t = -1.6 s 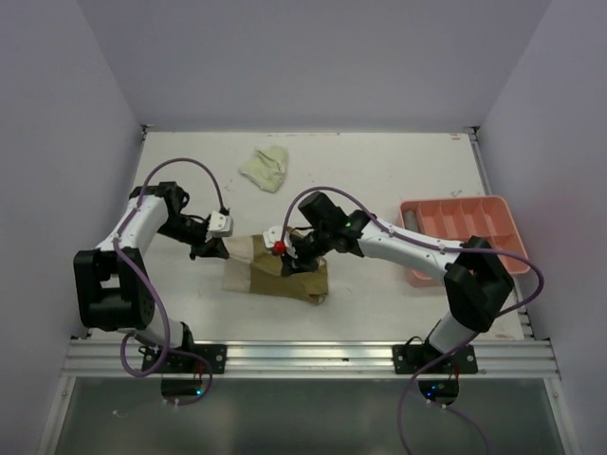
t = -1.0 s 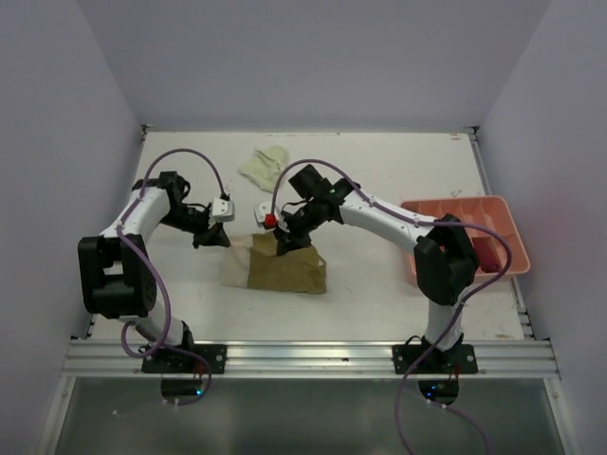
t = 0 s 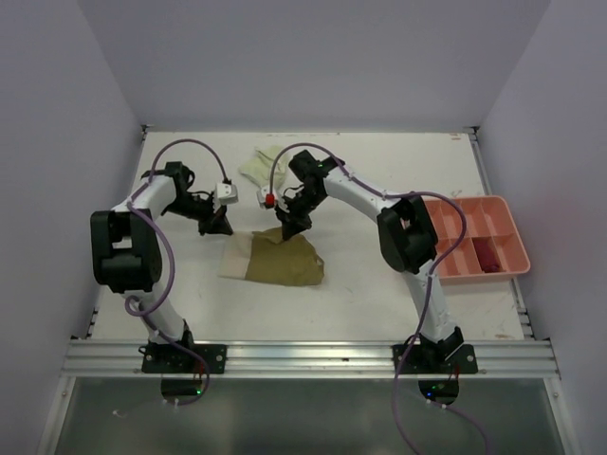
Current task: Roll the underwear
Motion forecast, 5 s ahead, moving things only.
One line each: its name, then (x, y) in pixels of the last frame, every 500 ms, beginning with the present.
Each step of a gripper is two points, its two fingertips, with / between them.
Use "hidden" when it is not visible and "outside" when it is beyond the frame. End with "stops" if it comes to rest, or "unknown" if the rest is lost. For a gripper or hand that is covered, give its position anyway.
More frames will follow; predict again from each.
olive underwear with cream waistband: (271, 258) (271, 256) (271, 254) (270, 252) (269, 251) (269, 251) (269, 251) (269, 251) (269, 251) (273, 246) (281, 245)
robot's left gripper: (233, 232)/(233, 232) (232, 232)/(232, 232) (233, 232)/(233, 232) (232, 225)/(235, 230) (234, 205)/(238, 213) (254, 237)/(256, 239) (252, 238)/(254, 238) (247, 224)/(249, 228) (254, 214)/(256, 218) (249, 223)/(251, 225) (242, 275)/(242, 278)
robot's right gripper: (284, 238)/(284, 238) (283, 232)/(283, 232) (283, 236)/(282, 230) (284, 209)/(286, 204) (291, 242)/(294, 239) (291, 266)/(294, 266) (299, 268)/(303, 268) (293, 236)/(295, 234) (293, 255)/(296, 255) (307, 263)/(309, 262) (303, 202)/(306, 198)

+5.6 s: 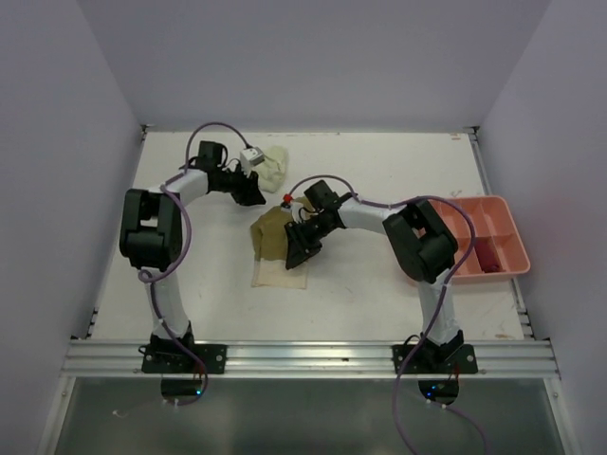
olive underwear with cream waistband: (282, 245) (292, 246) (297, 246) (297, 246) (296, 249) (295, 252) (295, 262) (297, 278) (298, 288) stops
robot's left gripper: (263, 198)/(266, 201) (259, 235)/(261, 237) (248, 256)/(250, 268) (266, 244)/(259, 269) (274, 257)/(267, 274) (272, 269)/(267, 282) (270, 278)/(270, 280) (266, 295)/(266, 295) (272, 289)/(272, 289) (280, 274)/(279, 274) (280, 273)/(280, 273)
robot's right gripper: (287, 267)/(291, 266) (314, 262)/(318, 260) (318, 229)/(321, 225) (288, 232)/(292, 231) (280, 251)/(284, 249) (280, 254)/(284, 252) (279, 263)/(282, 261) (281, 283)/(284, 281) (288, 265)/(292, 263) (287, 270)/(290, 268) (291, 257)/(296, 254)

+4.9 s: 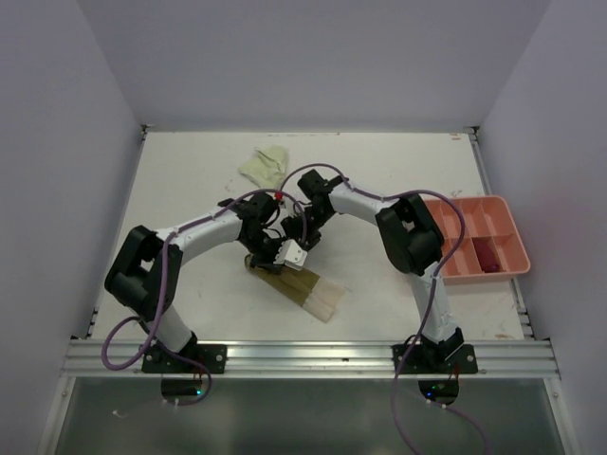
olive underwear with cream waistband: (297, 286) (297, 285) (297, 279) (297, 278) (296, 276) (298, 275) (300, 271) (302, 264) (304, 257) stops
robot's left gripper: (280, 273)/(280, 273) (281, 271)/(281, 271) (282, 262)/(282, 262) (286, 262)/(286, 262) (284, 255)/(284, 255) (286, 257)/(286, 257) (291, 254)/(291, 254) (296, 246)/(296, 253) (299, 236)/(299, 240) stops
robot's right gripper: (290, 262)/(295, 259) (294, 258)/(296, 257) (293, 260)/(295, 260) (293, 261)/(295, 261) (293, 263)/(295, 262) (293, 263)/(295, 262) (307, 246)/(313, 245) (320, 250)/(321, 249) (304, 264)/(306, 263) (310, 252)/(311, 252) (307, 253)/(308, 253)

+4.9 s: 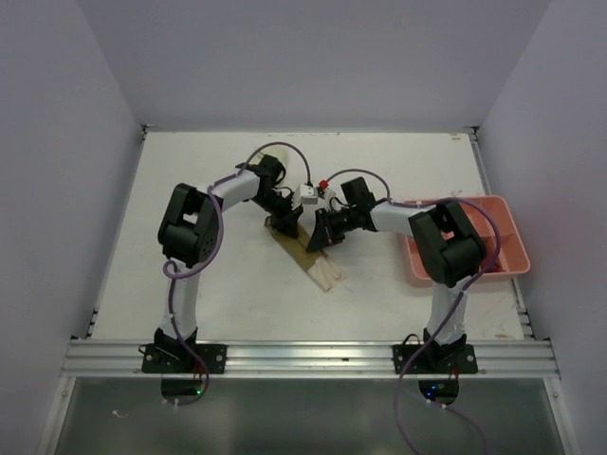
olive underwear with cream waistband: (305, 252) (306, 250) (306, 250) (305, 252) (307, 249) (308, 244) (298, 242) (286, 244) (284, 243) (286, 240) (289, 238)
robot's left gripper: (297, 236)/(297, 237) (291, 224)/(293, 239) (271, 200)/(276, 217) (295, 231)/(299, 235) (298, 231)/(303, 230) (299, 227)/(304, 227) (296, 204)/(305, 208) (268, 205)/(277, 209) (275, 216)/(284, 217) (278, 212)/(288, 213) (278, 211)/(288, 213)
robot's right gripper: (307, 251)/(308, 251) (311, 261)/(312, 260) (310, 261)/(311, 261) (308, 263)/(309, 263) (308, 251)/(312, 252) (311, 268)/(311, 268) (300, 275)/(300, 275) (277, 229)/(278, 231) (291, 249)/(293, 248) (283, 245)/(284, 244) (296, 247)/(298, 247)

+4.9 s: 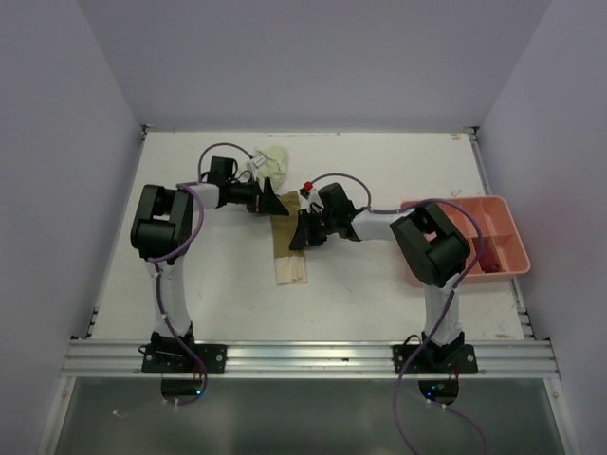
olive underwear with cream waistband: (288, 238) (290, 236) (290, 233) (286, 229) (285, 229) (285, 229) (288, 248) (292, 255) stops
robot's left gripper: (278, 211)/(288, 213) (278, 210)/(288, 212) (278, 209)/(288, 211) (285, 202)/(292, 205) (273, 181)/(282, 190) (244, 173)/(255, 202) (256, 244)/(250, 278) (272, 282)/(263, 298) (284, 293)/(275, 302) (283, 295)/(280, 297) (283, 296)/(277, 302)
robot's right gripper: (291, 247)/(292, 247) (292, 234)/(293, 234) (288, 234)/(289, 234) (279, 245)/(281, 246) (290, 203)/(293, 205) (278, 221)/(283, 222) (281, 245)/(285, 245) (283, 242)/(287, 242) (290, 277)/(293, 277) stops

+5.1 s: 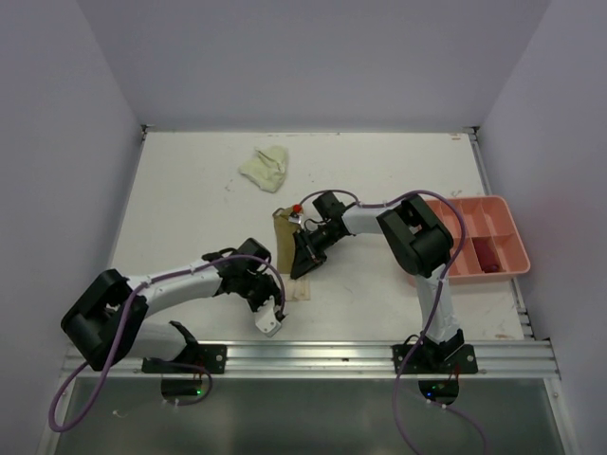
robot's left gripper: (284, 296)/(277, 302) (289, 291)/(282, 300) (289, 293)/(285, 303) (292, 290)/(289, 299) (296, 291)/(296, 291) (291, 305)/(291, 305) (294, 284)/(294, 284) (294, 284)/(294, 284) (294, 283)/(294, 283) (293, 282)/(293, 282) (290, 266)/(290, 268)
robot's right gripper: (292, 276)/(294, 277) (292, 276)/(294, 276) (291, 273)/(293, 274) (291, 271)/(293, 272) (292, 272)/(294, 272) (309, 228)/(315, 227) (342, 253)/(345, 245) (316, 292)/(317, 279) (296, 295)/(295, 279) (294, 291)/(294, 279) (291, 279)/(291, 278)

